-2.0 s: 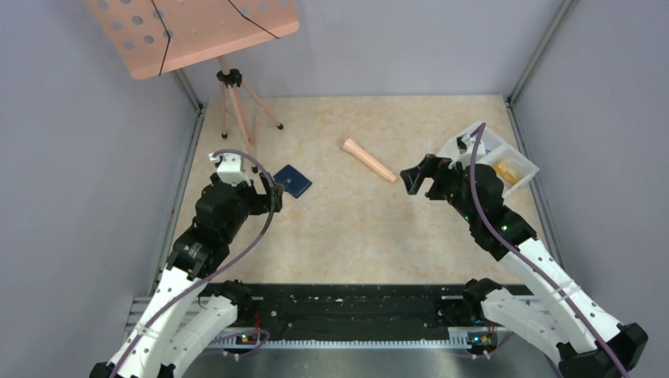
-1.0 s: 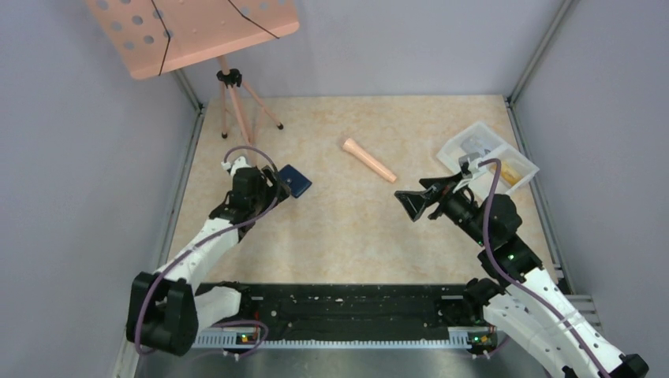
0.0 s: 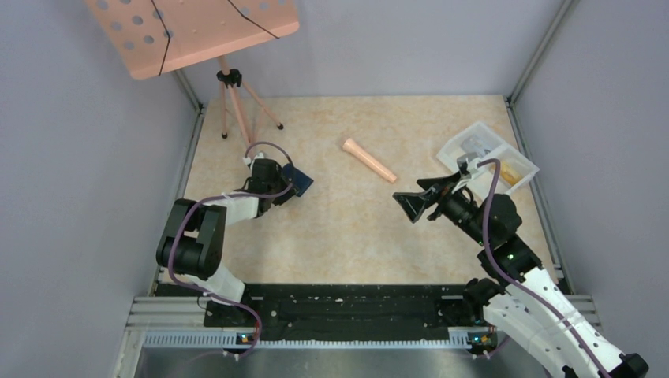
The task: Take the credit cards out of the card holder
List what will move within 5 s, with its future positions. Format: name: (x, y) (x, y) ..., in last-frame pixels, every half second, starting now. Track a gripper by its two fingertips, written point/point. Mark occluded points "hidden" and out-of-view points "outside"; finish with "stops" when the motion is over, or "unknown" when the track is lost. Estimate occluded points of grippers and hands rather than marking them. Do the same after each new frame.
dark blue card holder: (295, 181) (302, 193) (329, 231) (332, 237) (332, 237) (330, 237) (330, 237) (329, 237) (329, 238) (331, 238) (341, 234)
robot's left gripper: (293, 193)/(297, 189) (295, 198)/(295, 198) (323, 240)/(323, 240) (311, 238)/(323, 236) (312, 234)/(325, 232) (316, 239)/(328, 235) (316, 239)/(329, 235) (318, 238)/(327, 236) (315, 239)/(323, 237) (312, 239)/(314, 239) (326, 233)/(327, 232)
robot's right gripper: (394, 192)/(416, 180) (389, 194)/(413, 186) (380, 210)/(402, 207) (369, 221)/(381, 221) (348, 233)/(358, 234) (334, 236)/(341, 236) (337, 237)/(338, 237) (338, 237)/(338, 237) (338, 238)/(338, 238) (339, 238)/(340, 238) (348, 236)/(359, 235)

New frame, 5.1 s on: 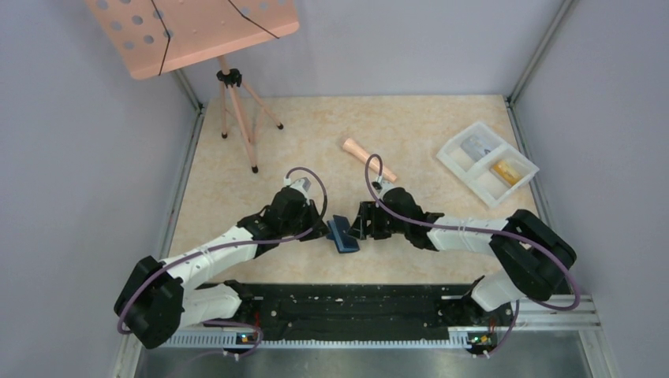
robot's left gripper: (328, 231)/(330, 231) (329, 232)/(331, 232) (329, 232)/(331, 231) (324, 232)/(326, 232) (323, 233)/(325, 233) (326, 233)/(328, 233) (328, 230)/(329, 230) (328, 231)/(329, 231) (327, 233)/(328, 233) (325, 233)/(327, 233) (314, 234)/(316, 234)
robot's right gripper: (348, 233)/(363, 232) (341, 238)/(358, 235) (344, 237)/(360, 234) (362, 228)/(376, 226) (374, 223)/(385, 222) (344, 224)/(349, 223) (340, 236)/(346, 235) (342, 238)/(350, 237) (347, 237)/(355, 236) (356, 226)/(365, 225) (369, 223)/(380, 221)

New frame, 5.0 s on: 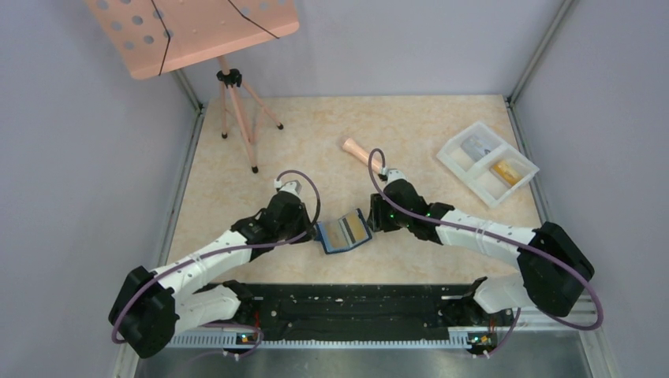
dark blue card holder: (343, 232) (332, 234) (329, 235) (329, 237) (333, 237) (337, 236) (338, 236) (338, 236) (340, 234) stops
robot's left gripper: (313, 233)/(316, 232) (309, 224)/(319, 222) (309, 226)/(319, 224) (292, 231)/(305, 224) (300, 238)/(313, 232) (309, 237)/(309, 237) (310, 235)/(310, 235) (309, 237)/(309, 237) (309, 236)/(309, 236) (313, 236)/(313, 235) (315, 233)/(315, 233)
robot's right gripper: (368, 222)/(378, 221) (346, 220)/(351, 219) (343, 223)/(352, 221) (321, 230)/(332, 226) (319, 239)/(331, 235) (317, 239)/(336, 232) (322, 236)/(340, 230) (332, 234)/(347, 229) (350, 229)/(366, 225) (356, 225)/(368, 222) (335, 224)/(348, 220)

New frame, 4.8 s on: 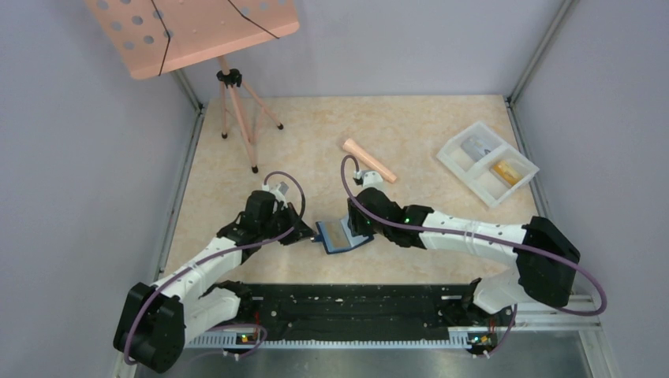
robot's left gripper: (315, 234)/(315, 234) (315, 233)/(315, 233) (315, 233)/(315, 233) (315, 233)/(315, 233) (314, 233)/(314, 233) (313, 233)/(313, 233) (312, 234)/(312, 233) (311, 235)/(312, 235) (302, 229)/(307, 227) (316, 220)/(321, 218) (329, 221)/(332, 220)
robot's right gripper: (350, 223)/(361, 220) (330, 232)/(346, 227) (330, 238)/(342, 234) (333, 236)/(345, 232) (337, 231)/(351, 227) (336, 232)/(356, 225) (336, 232)/(357, 225) (340, 230)/(363, 222) (343, 223)/(354, 219) (344, 219)/(351, 217) (340, 217)/(345, 215)

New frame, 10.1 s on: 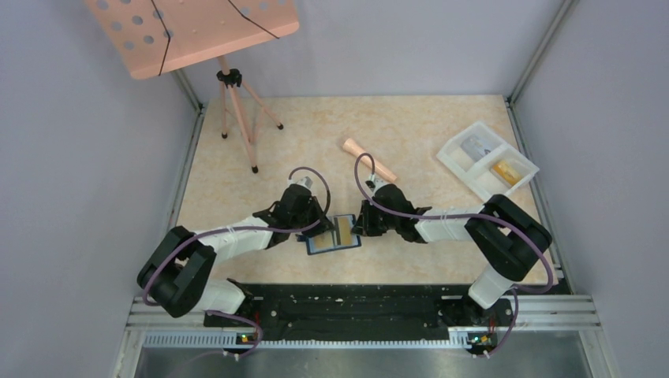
robot's left gripper: (334, 228)/(335, 227) (336, 234)/(336, 234) (331, 233)/(331, 233) (328, 235)/(328, 235) (329, 235)/(329, 235) (331, 236)/(331, 236) (331, 234)/(334, 232) (330, 232)/(330, 232) (327, 234)/(328, 234) stops

